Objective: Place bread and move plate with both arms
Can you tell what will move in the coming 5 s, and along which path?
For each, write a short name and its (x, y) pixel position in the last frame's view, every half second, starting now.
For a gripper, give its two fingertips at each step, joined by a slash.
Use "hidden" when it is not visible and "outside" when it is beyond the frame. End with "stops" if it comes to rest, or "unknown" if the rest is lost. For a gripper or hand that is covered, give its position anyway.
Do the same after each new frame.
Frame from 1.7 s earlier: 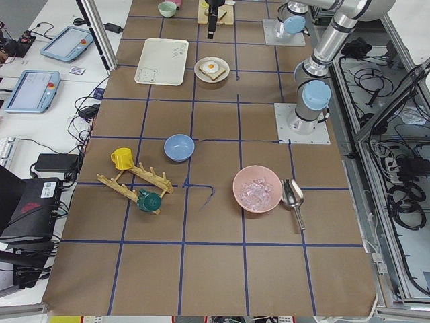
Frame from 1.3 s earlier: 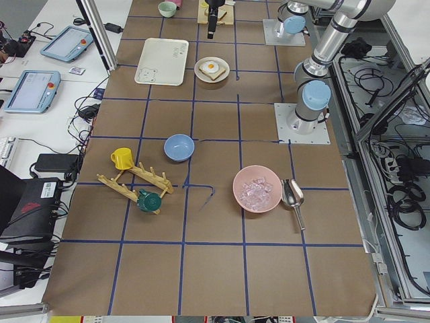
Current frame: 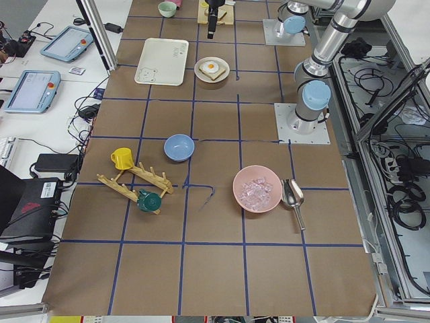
robot's right gripper: outside outside outside outside outside outside outside outside (205, 7)/outside (212, 15)/(216, 7) (211, 18)/(215, 11)

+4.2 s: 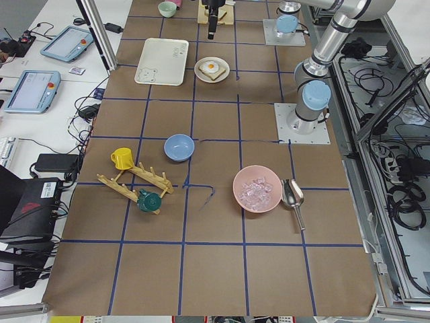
top bread slice: (217, 14) (217, 14) (217, 14) (217, 14) (217, 14) (217, 14) (217, 14) (217, 14) (216, 12) (212, 7) (210, 12)
robot's right gripper: (209, 12)/(213, 2) (212, 17)/(216, 9) (210, 20)/(214, 13) (211, 21)/(214, 15) (211, 21)/(214, 16) (211, 19)/(214, 14) (212, 19)/(214, 16) (213, 18)/(213, 18) (213, 14)/(213, 14) (210, 7)/(210, 7) (207, 11)/(207, 11)

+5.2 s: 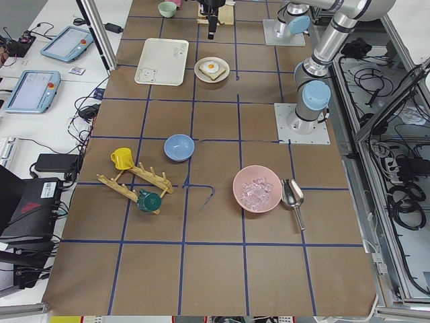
top bread slice: (210, 17) (214, 35) (218, 54) (219, 62) (217, 66) stops
robot's left gripper: (210, 40)/(211, 27) (210, 40)/(211, 27) (210, 40)/(211, 27) (210, 40)/(211, 27) (210, 40)/(211, 27) (210, 40)/(211, 27) (211, 41)/(211, 28) (210, 48)/(210, 34) (212, 63)/(211, 50) (216, 76)/(214, 64) (219, 84)/(217, 72)
robot's right gripper: (209, 19)/(209, 19) (215, 41)/(215, 41) (218, 58)/(218, 57) (219, 62)/(219, 62) (216, 65)/(216, 64) (209, 63)/(213, 55) (201, 43)/(203, 33) (202, 18)/(203, 9) (205, 6)/outside (204, 3)/outside (204, 3)/outside

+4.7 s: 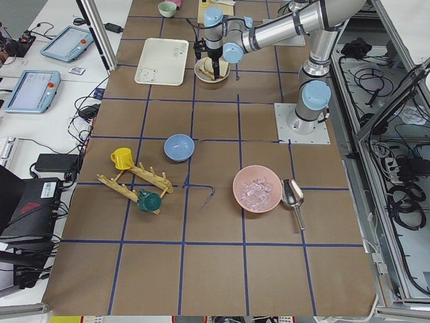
top bread slice: (216, 67) (216, 67) (216, 67) (216, 66) (215, 65) (208, 58) (202, 52) (191, 51) (179, 54) (166, 56) (166, 57)
round cream plate: (212, 70) (212, 70) (212, 70) (212, 70) (210, 68) (204, 61) (197, 55) (187, 54) (175, 57) (163, 60) (163, 60)
bottom bread slice: (212, 71) (212, 71) (212, 71) (212, 70) (210, 69) (204, 62) (197, 56) (187, 55) (175, 58) (163, 61) (163, 61)
robot's left gripper: (217, 79)/(215, 66) (219, 86)/(217, 74) (219, 86)/(217, 79) (217, 86)/(216, 81) (216, 82)/(215, 82) (212, 74)/(212, 74) (202, 67)/(202, 66) (184, 63)/(184, 62) (168, 65)/(168, 65) (165, 71)/(165, 70) (168, 72)/(167, 69)

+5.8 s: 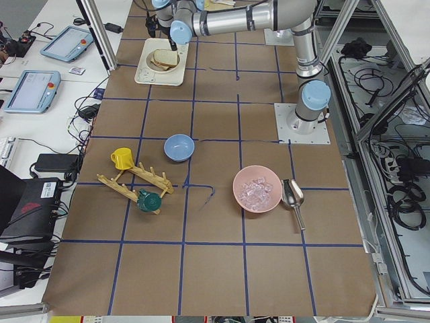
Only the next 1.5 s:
robot's left gripper: (175, 50)/(173, 39) (189, 40)/(188, 24) (199, 47)/(200, 34) (206, 43)/(206, 30)

